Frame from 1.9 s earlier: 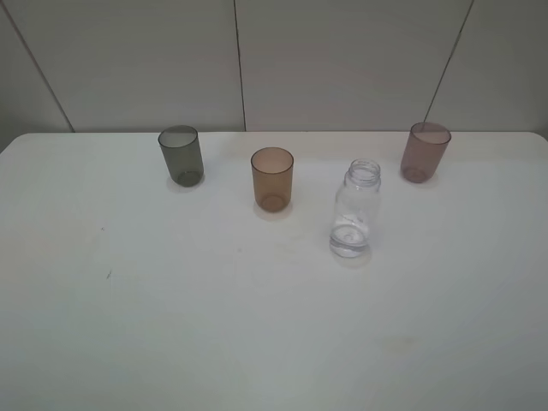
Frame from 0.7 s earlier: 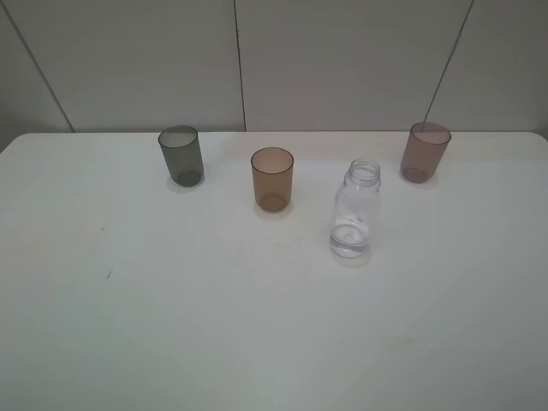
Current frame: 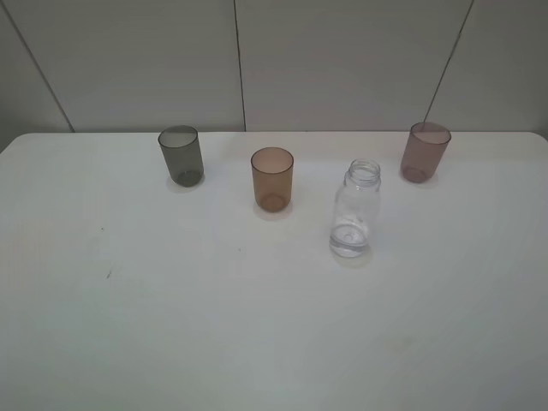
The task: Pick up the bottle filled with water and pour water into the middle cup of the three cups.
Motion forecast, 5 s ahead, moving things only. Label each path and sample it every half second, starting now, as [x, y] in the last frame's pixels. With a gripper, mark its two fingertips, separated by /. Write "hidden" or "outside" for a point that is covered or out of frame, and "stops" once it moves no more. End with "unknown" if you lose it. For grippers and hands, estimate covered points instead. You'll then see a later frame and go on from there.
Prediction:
black robot gripper: outside [426, 78]/[483, 73] [361, 211]/[429, 185] [368, 226]/[435, 187] [349, 268]/[408, 231] [335, 231]/[394, 202] [328, 221]/[388, 196] [322, 218]/[382, 194] [316, 215]/[377, 193] [327, 209]/[369, 192] [330, 201]/[369, 182]

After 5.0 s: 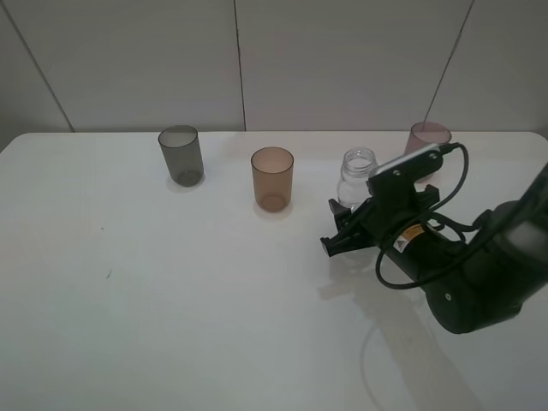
clear plastic bottle: [358, 199] [345, 157] [332, 116] [330, 106] [337, 118] [332, 117] [324, 120] [319, 121] [319, 119] [317, 115] [315, 111]
black robot gripper: [330, 200]/[369, 182] [322, 166]/[354, 139] [313, 132]/[340, 96] [315, 126]/[334, 84] [325, 139]/[335, 92] [324, 139]/[327, 92] [318, 143]/[318, 94] [318, 145]/[311, 97] [319, 141]/[311, 95] [321, 135]/[308, 90] [322, 130]/[305, 85]

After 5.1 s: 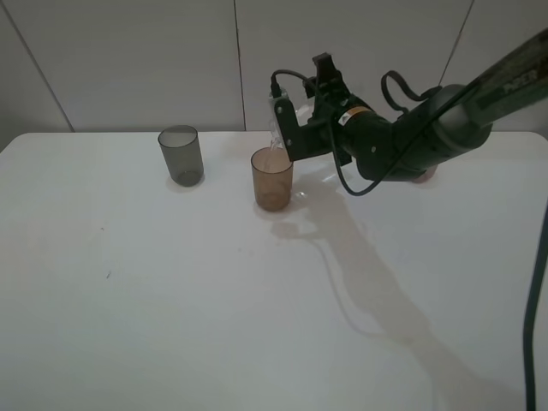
clear plastic bottle: [315, 110] [314, 108] [313, 102] [312, 95] [311, 87] [311, 82] [308, 77] [310, 71] [342, 122] [362, 164] [364, 185]
black robot gripper: [322, 129]/[305, 85] [322, 126]/[303, 81] [323, 117]/[301, 76] [323, 109]/[297, 69] [323, 98]/[294, 61] [323, 92]/[292, 56] [313, 91]/[291, 49] [289, 94]/[315, 55] [312, 133]/[354, 114] [332, 167]/[374, 153] [334, 185]/[374, 173]

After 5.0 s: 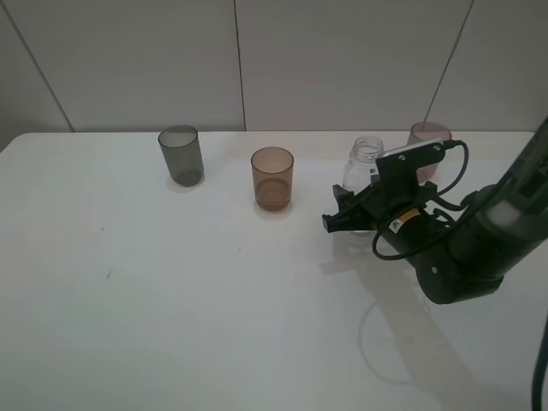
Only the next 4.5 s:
black robot gripper: [334, 187]/[374, 175] [329, 168]/[393, 153] [347, 102]/[420, 88] [384, 141]/[454, 128] [446, 153]/[505, 141] outside outside outside outside outside

